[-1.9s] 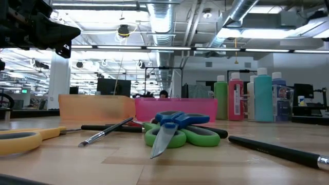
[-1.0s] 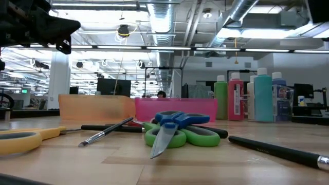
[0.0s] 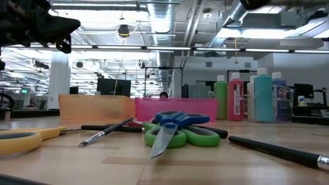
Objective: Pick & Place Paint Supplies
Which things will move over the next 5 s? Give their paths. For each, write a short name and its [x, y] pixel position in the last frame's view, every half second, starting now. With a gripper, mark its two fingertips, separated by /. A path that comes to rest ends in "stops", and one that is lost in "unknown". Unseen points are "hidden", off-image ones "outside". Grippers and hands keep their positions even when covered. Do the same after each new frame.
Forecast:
large black paintbrush: [291, 153] [291, 153] [287, 152] [296, 129] [307, 107] hidden hidden hidden [202, 60] [192, 73] hidden
robot's right gripper: outside outside outside outside outside outside outside outside [196, 59]/[196, 59] [189, 67]/[189, 67] [186, 98]/[186, 98]

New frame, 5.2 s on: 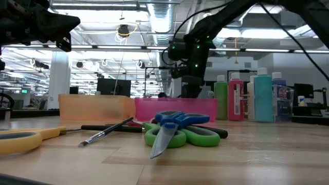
large black paintbrush: [15, 181] [15, 181] [15, 181] [15, 181] [15, 181] [15, 181] [15, 181] [15, 181] [15, 181] [15, 181] [32, 178]
robot's right gripper: [189, 106]/[189, 106] [192, 111]/[192, 111] [192, 110]/[192, 109] [193, 84]/[196, 84] [192, 65]/[189, 69] outside outside [59, 3]/[74, 22] outside outside outside

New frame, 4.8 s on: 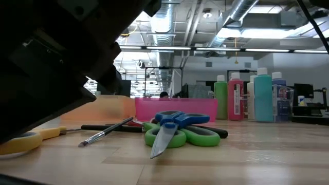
large black paintbrush: [15, 181] [58, 174] [100, 168] hidden hidden hidden hidden [229, 3] [204, 20] [188, 61] [176, 90]
robot's right gripper: outside outside outside outside outside outside [180, 0]/[180, 0] [187, 4]/[187, 4] outside [163, 38]/[163, 38] [162, 85]/[162, 85]

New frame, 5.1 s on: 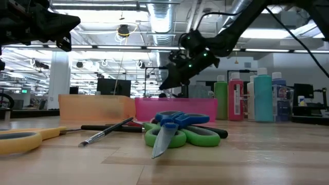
large black paintbrush: [184, 128] [184, 128] [184, 128] [184, 128] [184, 128] [184, 128] [184, 128] [184, 128] [184, 128] [184, 127] [194, 129]
blue scissors: [174, 126] [174, 126] [174, 126] [174, 126] [174, 126] [174, 126] [174, 126] [174, 126] [173, 125] [173, 123] [198, 126]
robot's left gripper: [79, 20]/[79, 20] [79, 20]/[79, 20] [79, 20]/[79, 20] [79, 20]/[79, 20] [79, 20]/[79, 20] [79, 21]/[79, 20] [81, 23]/[80, 23] [83, 29]/[83, 29] [85, 34]/[84, 34] [83, 48]/[83, 48] [88, 45]/[88, 45]
robot's right gripper: [159, 88]/[159, 88] [164, 95]/[164, 95] [166, 98]/[166, 98] [169, 100]/[169, 100] [166, 92]/[168, 93] [159, 52]/[164, 57] [157, 92]/[164, 94] [150, 109]/[159, 110] [151, 108]/[160, 110] [147, 124]/[157, 124] [156, 128]/[165, 127]

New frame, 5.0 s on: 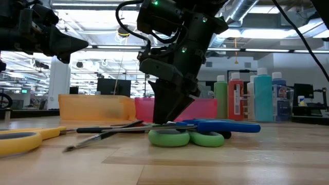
large black paintbrush: [194, 129] [195, 129] [183, 112] [171, 94] [157, 66] [140, 5] hidden hidden [214, 39] [204, 54] [187, 78]
robot's right gripper: [156, 128]/[165, 127] [162, 128]/[164, 128] [155, 119]/[155, 119] [141, 87]/[141, 87] [123, 55]/[123, 55] outside outside outside outside [181, 41]/[181, 41] [168, 77]/[168, 77]

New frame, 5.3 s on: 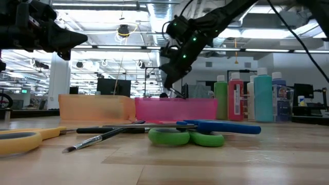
large black paintbrush: [177, 93] [180, 97] [182, 98] hidden hidden hidden hidden hidden hidden hidden hidden
robot's left gripper: [87, 39]/[87, 38] [87, 37]/[87, 36] [87, 37]/[87, 37] [87, 37]/[87, 37] [87, 37]/[87, 37] [87, 37]/[87, 37] [87, 36]/[87, 36] [87, 31]/[87, 31] [87, 45]/[87, 45] stops
robot's right gripper: [164, 86]/[164, 86] [167, 89]/[167, 89] [170, 92]/[170, 92] [168, 98]/[168, 98] [167, 99]/[169, 98] [155, 70]/[159, 73] [130, 31]/[128, 40] [90, 109]/[85, 106] [70, 131]/[65, 121] [71, 156]/[64, 141] [72, 178]/[68, 169]

